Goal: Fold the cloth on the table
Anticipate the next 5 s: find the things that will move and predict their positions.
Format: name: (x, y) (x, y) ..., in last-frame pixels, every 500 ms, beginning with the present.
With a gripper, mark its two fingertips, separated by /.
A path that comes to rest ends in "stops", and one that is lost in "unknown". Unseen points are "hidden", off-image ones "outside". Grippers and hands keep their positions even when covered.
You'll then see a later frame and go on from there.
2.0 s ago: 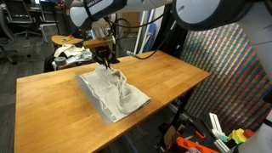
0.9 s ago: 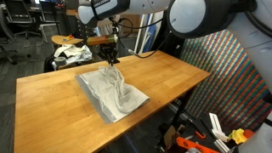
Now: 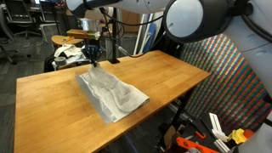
gripper: (96, 67)/(94, 66) (91, 67)/(89, 67) (90, 67)/(89, 67) (89, 66)/(87, 65) (92, 68)/(84, 65) (102, 64)/(89, 62) (105, 70)/(94, 69) (103, 69)/(92, 67) (104, 66)/(93, 65) (105, 67)/(93, 65) (109, 68)/(98, 67)

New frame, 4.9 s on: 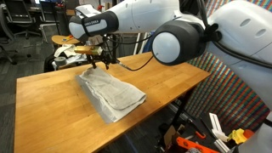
gripper: (108, 69)/(96, 68) (110, 68)/(98, 64) (105, 71)/(93, 65) (103, 75)/(91, 68) (108, 74)/(97, 68) (112, 75)/(101, 69) (109, 74)/(103, 70) (109, 71)/(108, 70) (111, 70)/(107, 67) (107, 69)/(98, 62) (104, 72)/(95, 65)

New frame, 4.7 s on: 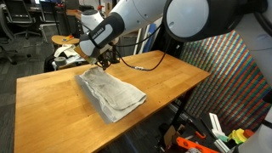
gripper: (105, 69)/(96, 63) (104, 73)/(95, 67) (108, 73)/(99, 69) (110, 73)/(101, 70) (110, 74)/(102, 70) (112, 73)/(105, 69) (119, 73)/(111, 71) (114, 67)/(107, 64) (105, 68)/(96, 64) (104, 73)/(95, 69) (107, 75)/(98, 73)

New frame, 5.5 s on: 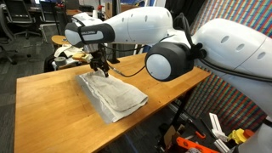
gripper: (108, 76)/(99, 74) (111, 77)/(102, 75) (114, 77)/(106, 76) (115, 77)/(107, 76) (118, 75)/(110, 75) (121, 74)/(113, 73) (122, 72)/(114, 72) (121, 69)/(112, 70) (118, 66)/(108, 67) (108, 64)/(97, 62) (94, 68)/(83, 64)

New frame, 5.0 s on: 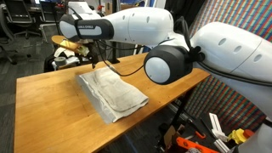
gripper: (94, 68)/(83, 64) (97, 73)/(86, 70) (98, 73)/(89, 72) (98, 74)/(96, 74) (95, 73)/(93, 72) (87, 72)/(85, 71) (93, 71)/(84, 69) (99, 72)/(89, 71) (99, 73)/(96, 73) (98, 73)/(98, 73) (93, 73)/(92, 73)

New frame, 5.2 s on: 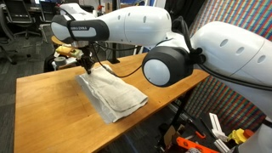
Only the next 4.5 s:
gripper: (90, 73)/(90, 73) (85, 70)/(85, 70) (94, 70)/(88, 68) (104, 67)/(93, 65) (109, 69)/(97, 68) (110, 65)/(98, 63) (107, 61)/(95, 60) (102, 66)/(98, 66) (102, 72)/(100, 73) (104, 71)/(102, 71)

